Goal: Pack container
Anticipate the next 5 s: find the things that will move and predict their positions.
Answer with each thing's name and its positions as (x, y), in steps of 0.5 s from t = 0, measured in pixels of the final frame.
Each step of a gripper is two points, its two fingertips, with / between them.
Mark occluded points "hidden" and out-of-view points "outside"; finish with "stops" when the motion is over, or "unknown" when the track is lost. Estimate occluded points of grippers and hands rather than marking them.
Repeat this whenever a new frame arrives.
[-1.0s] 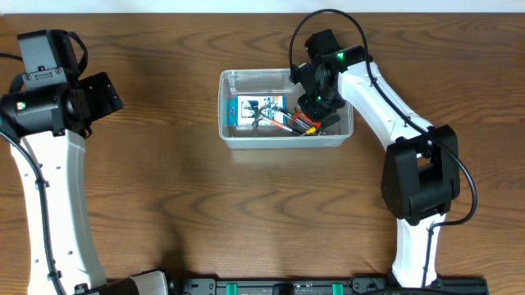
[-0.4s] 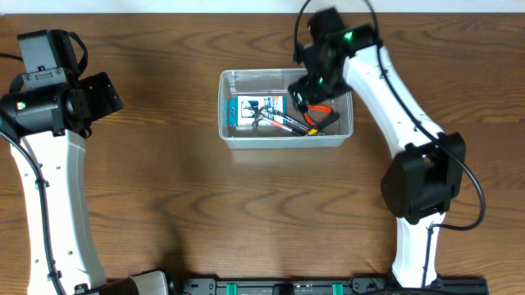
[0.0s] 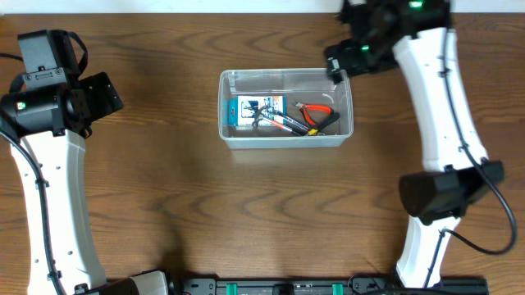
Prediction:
robot's right gripper: (334, 74)/(376, 66) (414, 80)/(476, 81) (452, 156)/(516, 170) (425, 210)/(481, 218) (426, 202)/(482, 212) (453, 211)/(517, 221) (439, 188)/(500, 196) (403, 153)/(454, 156) (390, 158)/(438, 157) (383, 161)/(429, 159) (378, 164)/(422, 162)

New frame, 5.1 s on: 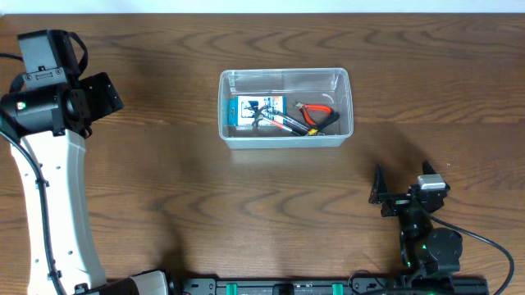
robot's left gripper: (52, 116)/(102, 97) (52, 116)/(102, 97) (52, 116)/(102, 97) (54, 163)/(107, 140) (83, 179)/(126, 154) (105, 177)/(134, 153) (112, 182)/(144, 161) (114, 176)/(156, 163) (121, 171)/(166, 165) (125, 172)/(169, 167) (128, 173)/(171, 169)

